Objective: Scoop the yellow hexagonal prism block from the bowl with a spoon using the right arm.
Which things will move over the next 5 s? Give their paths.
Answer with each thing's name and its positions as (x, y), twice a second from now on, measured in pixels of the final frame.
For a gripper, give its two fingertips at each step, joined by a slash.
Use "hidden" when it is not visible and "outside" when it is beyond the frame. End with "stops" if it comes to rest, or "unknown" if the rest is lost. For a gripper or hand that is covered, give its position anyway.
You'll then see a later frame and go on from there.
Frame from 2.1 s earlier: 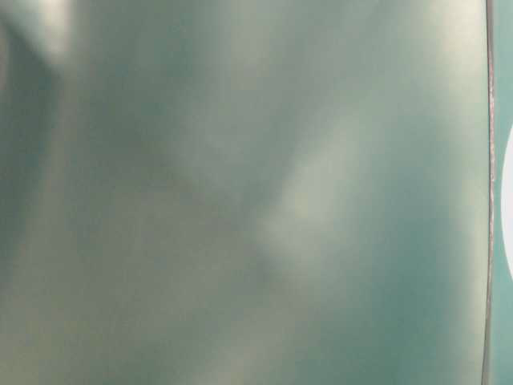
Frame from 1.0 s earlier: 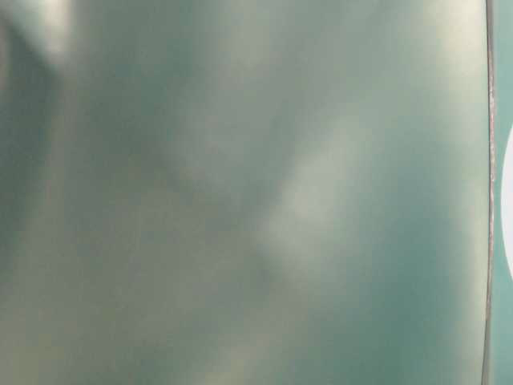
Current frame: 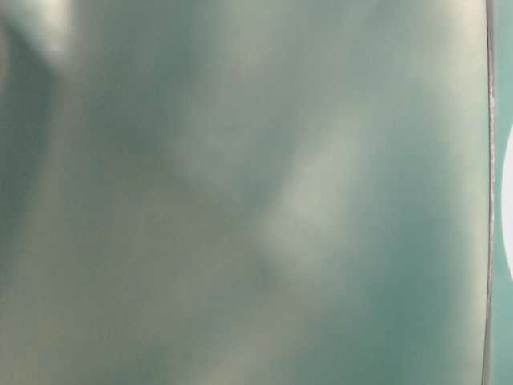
red spoon: hidden hidden hidden hidden hidden hidden hidden (487, 44) (490, 61) (495, 89) (502, 106)
robot's right gripper: outside outside outside outside outside outside outside outside (437, 29)/(432, 51) (461, 86)/(451, 106) (497, 87)/(483, 106)

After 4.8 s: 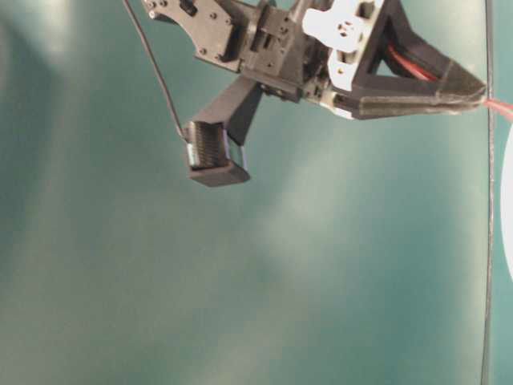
red spoon: (499, 107) (508, 106) (511, 146) (506, 178) (495, 154) (501, 120) (511, 124) (511, 156) (511, 174) (505, 188) (397, 175)
robot's right gripper: (476, 93)/(464, 111) outside/(511, 106) outside/(511, 163) outside/(498, 189) (446, 145)/(437, 154) (493, 101)/(479, 113) outside (510, 178)/(491, 181) (502, 189)/(484, 190) (493, 172)/(474, 175) (377, 137)/(366, 144)

